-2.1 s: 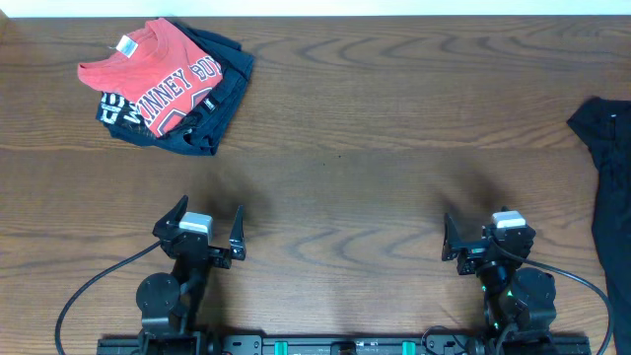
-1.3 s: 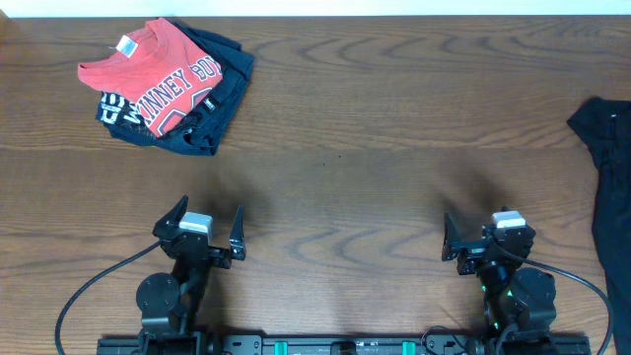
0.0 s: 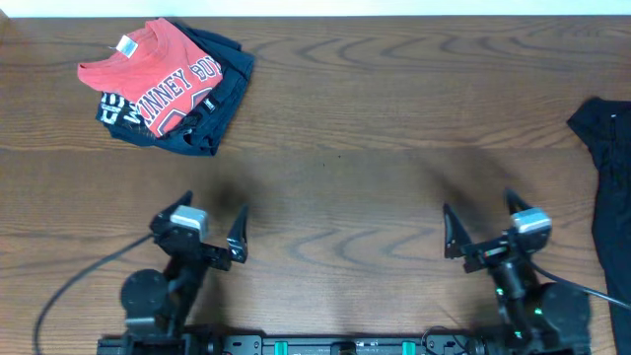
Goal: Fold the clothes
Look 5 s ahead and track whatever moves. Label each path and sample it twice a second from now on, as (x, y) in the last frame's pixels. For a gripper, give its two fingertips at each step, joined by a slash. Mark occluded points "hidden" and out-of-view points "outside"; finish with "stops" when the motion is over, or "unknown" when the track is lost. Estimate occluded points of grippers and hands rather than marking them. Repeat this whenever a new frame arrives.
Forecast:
black polo shirt: (615, 202) (615, 202) (615, 202) (615, 202) (610, 187) (548, 154) (503, 137) (498, 136) (498, 136) (497, 135) (489, 137)
robot's left gripper: (189, 191)/(242, 203) (181, 164)/(234, 167) (194, 165)/(243, 163) (194, 165)/(244, 163) (194, 165)/(244, 163) (194, 164)/(244, 162) (194, 164)/(244, 162) (194, 162)/(243, 160) (193, 155)/(243, 154) (193, 156)/(243, 154) (194, 162)/(243, 160)
robot's right gripper: (448, 204)/(503, 190) (441, 152)/(492, 149) (509, 104)/(537, 116) outside (621, 175)/(625, 179) (483, 113)/(490, 115) (447, 109)/(482, 113) (546, 89)/(572, 111) (538, 96)/(547, 107) (528, 65)/(528, 65) (419, 64)/(419, 64)

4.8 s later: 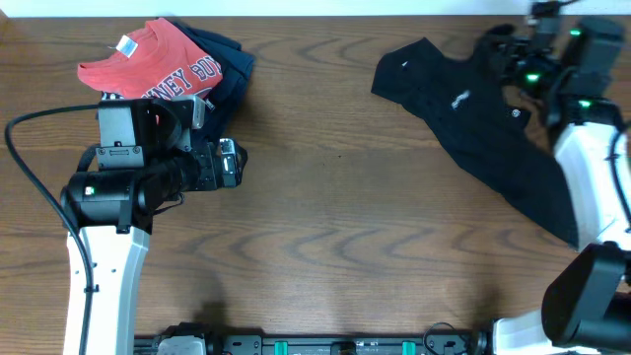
black polo shirt: (495, 131) (480, 146) (480, 146) (480, 146) (480, 146) (480, 146) (480, 146) (456, 154) (442, 158) (439, 158) (435, 151)
robot's left gripper: (193, 156)/(243, 154) (195, 168)/(244, 166) (195, 172)/(244, 169) (228, 161)/(274, 164) (361, 148)/(397, 152) (380, 164)/(408, 154) (387, 158)/(392, 156) (351, 157)/(352, 156) (330, 137)/(331, 137) (327, 142)/(328, 142) (324, 149)/(325, 149)
robot's right gripper: (473, 43)/(473, 43) (349, 110)/(350, 110) (365, 117)/(381, 114) (540, 139)/(556, 156) (563, 159)/(578, 182) (559, 161)/(574, 185) (558, 162)/(573, 186) (562, 162)/(578, 186) (546, 172)/(561, 192) (515, 185)/(523, 195) (552, 176)/(552, 176)

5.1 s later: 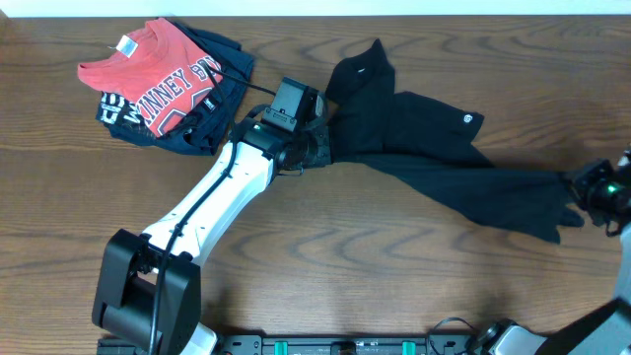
black polo shirt: (434, 150) (426, 157) (408, 166) (402, 175) stops
robot's left gripper: (324, 149)/(325, 149) (294, 147)/(295, 147) (275, 145)/(276, 145) (273, 152)/(274, 152) stops
robot's right gripper: (567, 175)/(567, 175) (556, 210)/(556, 210) (539, 240)/(540, 242) (516, 221)/(526, 234) (458, 218)/(474, 228) (443, 225)/(450, 229) (434, 224)/(444, 228) (445, 231)/(459, 238) (443, 241)/(459, 249) (453, 241)/(453, 241) (473, 214)/(473, 214)

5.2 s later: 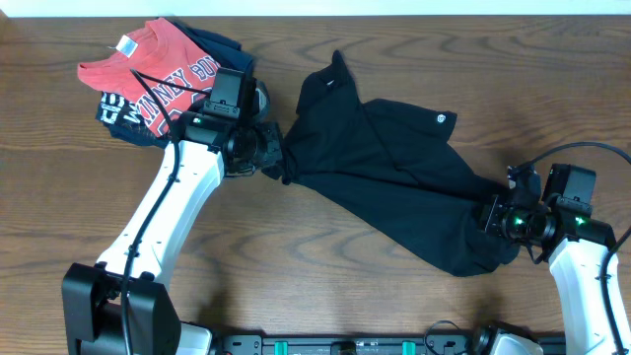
black polo shirt: (397, 172) (397, 171) (397, 171) (396, 168) (394, 163) (414, 113) (434, 64) (454, 15) (432, 69) (410, 135) (402, 152)
robot's left gripper: (272, 151)/(276, 150) (266, 165)/(286, 161) (284, 171)/(290, 169) (267, 161)/(268, 161) (220, 118)/(221, 118) (207, 95)/(209, 95) (288, 39)/(292, 40) outside (303, 112)/(304, 112) (299, 158)/(300, 158) (286, 219)/(287, 220)
robot's right gripper: (475, 212)/(475, 212) (475, 209)/(475, 209) (475, 210)/(475, 210) (486, 196)/(486, 196) (557, 147)/(557, 147) outside outside outside (620, 110)/(620, 110) (577, 198)/(577, 198) (571, 221)/(572, 222)

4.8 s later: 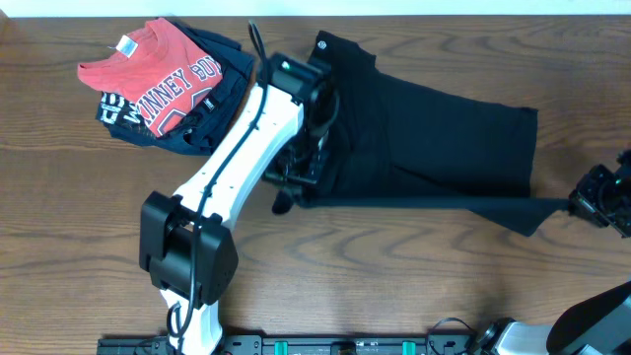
black polo shirt: (404, 145) (398, 162) (396, 173) (400, 173) (404, 173) (413, 173) (428, 173) (434, 172) (425, 171) stops
robot's left gripper: (293, 196)/(294, 197) (275, 229)/(279, 230) (268, 223)/(288, 229) (274, 212)/(294, 217) (287, 168)/(314, 175) (287, 160)/(319, 169) (308, 124)/(342, 133) (331, 130)/(355, 137) (308, 151)/(310, 152) (247, 151)/(273, 157) (268, 187)/(291, 190)
robot's right gripper: (576, 211)/(576, 211) (567, 222)/(581, 235) (528, 173)/(544, 187) (505, 185)/(518, 196) (516, 173)/(516, 173) (625, 146)/(626, 146) (569, 140)/(576, 152) (464, 211)/(469, 215) (465, 222)/(468, 225) (462, 220)/(473, 228) (468, 218)/(482, 228)

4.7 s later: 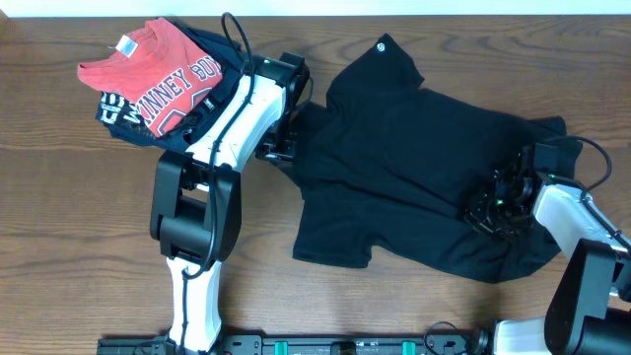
black polo shirt: (421, 171) (421, 171) (421, 171) (417, 172) (412, 175) (402, 187) (399, 180) (396, 173) (395, 168) stops
robot's left gripper: (249, 160)/(275, 166) (281, 216)/(298, 218) (270, 219)/(301, 221) (282, 254)/(309, 248) (286, 270)/(287, 269) (251, 283)/(252, 282) (250, 278)/(251, 278) (263, 246)/(266, 245) (271, 237)/(275, 236) stops
robot's right gripper: (460, 217)/(474, 227) (483, 202)/(501, 213) (488, 197)/(511, 211) (488, 197)/(511, 211) (491, 197)/(515, 214) (512, 211)/(536, 234) (525, 183)/(525, 183) (506, 121)/(506, 121) (505, 96)/(510, 104) (516, 195)/(530, 212) (500, 213)/(503, 216)

